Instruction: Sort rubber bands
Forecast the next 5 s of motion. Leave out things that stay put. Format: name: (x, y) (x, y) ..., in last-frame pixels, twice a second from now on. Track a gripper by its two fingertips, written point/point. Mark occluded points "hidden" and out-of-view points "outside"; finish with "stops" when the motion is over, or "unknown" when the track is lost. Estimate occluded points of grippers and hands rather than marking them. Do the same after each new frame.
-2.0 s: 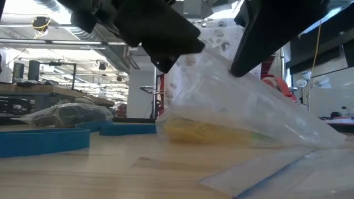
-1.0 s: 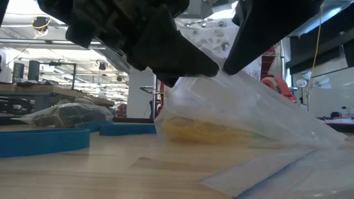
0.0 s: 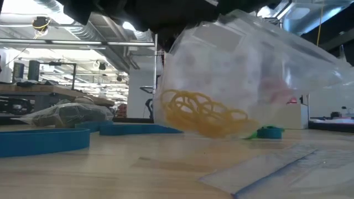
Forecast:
clear bag of yellow rubber bands: (238, 76) (239, 79) (238, 82) (237, 84) (237, 86) (237, 86) (238, 86) (236, 77) (233, 66) (207, 57) (159, 60)
robot's left gripper: (215, 17)/(215, 17) (215, 18)/(215, 18) outside (203, 5)/outside (225, 19)/outside (235, 30)/(234, 14) (228, 16)/(228, 16) outside outside outside (161, 7)/(161, 7)
robot's right gripper: (220, 12)/(220, 22) (222, 17)/(222, 18) (253, 37)/(252, 38) (254, 39)/(254, 40) (253, 38)/(252, 39) (252, 38)/(252, 39) (252, 37)/(251, 38) (283, 43)/(282, 44) (333, 54)/(331, 54) outside/(311, 17) outside/(252, 3)

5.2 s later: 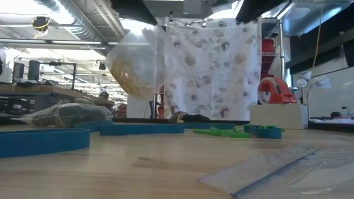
clear bag of yellow rubber bands: (137, 64) (140, 76) (139, 95) (138, 115) (137, 119) stops
clear bag with red-blue zipper: (296, 176) (296, 176) (296, 176) (296, 176) (288, 160) (277, 140) (271, 128) (271, 127) (270, 127) (268, 109) (265, 82)
robot's left gripper: (156, 23)/(156, 23) (149, 46)/(149, 46) (136, 64)/(137, 64) (150, 45)/(154, 37) (170, 28)/(173, 8) (203, 108)/(215, 87) (197, 144)/(211, 129) (206, 125)/(216, 108) (193, 142)/(202, 133) (194, 137)/(194, 137) (222, 14)/(222, 14)
robot's right gripper: (237, 22)/(243, 23) (250, 57)/(252, 50) (309, 101)/(308, 97) (347, 52)/(329, 66) outside outside (287, 162)/(264, 142) (289, 163)/(265, 144) (286, 161)/(264, 143) (288, 135)/(269, 126) outside

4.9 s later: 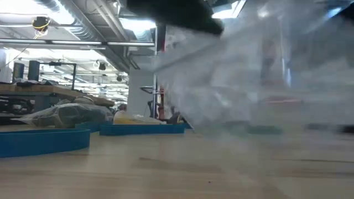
clear bag with red-blue zipper: (265, 86) (263, 67) (257, 69) (259, 67) (261, 65) (263, 64) (256, 47) (249, 30) stops
robot's left gripper: (218, 37)/(218, 37) (227, 7)/(227, 7) (224, 17)/(224, 17) (223, 16)/(223, 16) (224, 15)/(224, 15) (223, 10)/(223, 10) (222, 8)/(222, 8) (214, 15)/(214, 15) (205, 30)/(206, 29) (193, 16)/(207, 5) (202, 13)/(217, 1)
robot's right gripper: outside outside/(237, 3) outside/(235, 15) (238, 18)/(235, 34) (243, 5)/(239, 28) outside/(238, 24) (226, 19)/(227, 32) (229, 36)/(229, 36) (227, 18)/(227, 18) (220, 28)/(220, 28) (219, 27)/(219, 27)

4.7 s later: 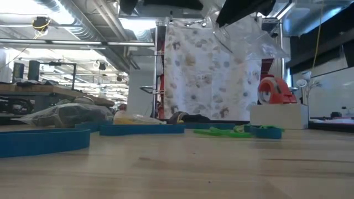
clear bag with red-blue zipper: (246, 32) (248, 32) (245, 30) (240, 30) (234, 32) (236, 35) (222, 40) (186, 41) (167, 44) (147, 60) (128, 76)
robot's left gripper: (202, 5)/outside (204, 15)/(216, 5) (205, 17)/(205, 17) (178, 43)/(178, 43) (185, 16)/(196, 3) (195, 21)/(209, 6) (206, 22)/(206, 22) (151, 43)/(151, 43) (137, 38)/(137, 38) (121, 30)/(121, 30) (117, 42)/(117, 42)
robot's right gripper: (219, 27)/(219, 27) (219, 27)/(219, 27) (221, 28)/(221, 28) (222, 30)/(222, 30) (220, 30)/(220, 30) (216, 27)/(216, 27) (211, 24)/(211, 24) (210, 19)/(210, 19) (202, 33)/(209, 41) (230, 47)/(234, 52) (217, 120)/(222, 113)

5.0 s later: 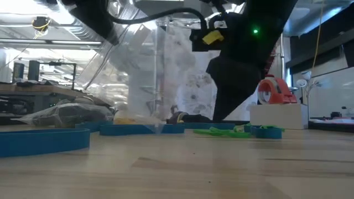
clear bag with red-blue zipper: (128, 76) (143, 77) (157, 77) (166, 75) (142, 77) (109, 86) (117, 88) (97, 60) (98, 66) (112, 91) (129, 86)
robot's left gripper: (117, 42)/(117, 42) (134, 26)/(134, 26) (160, 25)/(160, 25) (150, 33)/(150, 33) (118, 27)/(118, 27) (79, 43)/(79, 43) (111, 38)/(111, 38) (97, 15)/(97, 15) (93, 19)/(93, 19) (107, 55)/(107, 55) (106, 57)/(106, 57)
robot's right gripper: (217, 120)/(222, 113) outside (151, 9)/(172, 28) (181, 52)/(184, 53) (173, 69)/(174, 69) (88, 70)/(88, 70) (131, 115)/(131, 115) (108, 54)/(108, 54) (88, 69)/(88, 69) (108, 86)/(108, 86) (164, 109)/(165, 109)

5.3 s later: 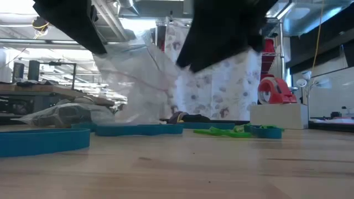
clear bag with red-blue zipper: (137, 84) (124, 89) (122, 90) (122, 90) (133, 80) (152, 68) (140, 65) (145, 72) (137, 83) (133, 83) (129, 82)
green rubber band: (232, 133) (233, 133) (235, 133) (236, 132) hidden (137, 23) (144, 52) (138, 49) (132, 88) (127, 90) (124, 91)
green rubber band: (211, 132) (211, 132) (211, 132) (212, 132) (215, 133) (215, 133) (215, 133) (215, 133) (215, 133) (215, 133) (220, 133)
robot's left gripper: (107, 57)/(107, 57) (109, 56)/(109, 56) (109, 56)/(109, 56) (110, 56)/(110, 56) (126, 41)/(126, 41) (140, 28)/(140, 28) (136, 8)/(136, 8) (139, 21)/(139, 21) (132, 37)/(132, 37) (130, 39)/(130, 39) (124, 37)/(124, 37)
robot's right gripper: (181, 68)/(192, 73) (223, 100)/(228, 97) (237, 137)/(238, 131) (243, 116)/(243, 116) outside (137, 24)/(137, 25) (161, 74)/(161, 74) (138, 53)/(139, 54) (146, 10)/(160, 27) (229, 104)/(234, 100) (219, 139)/(223, 137)

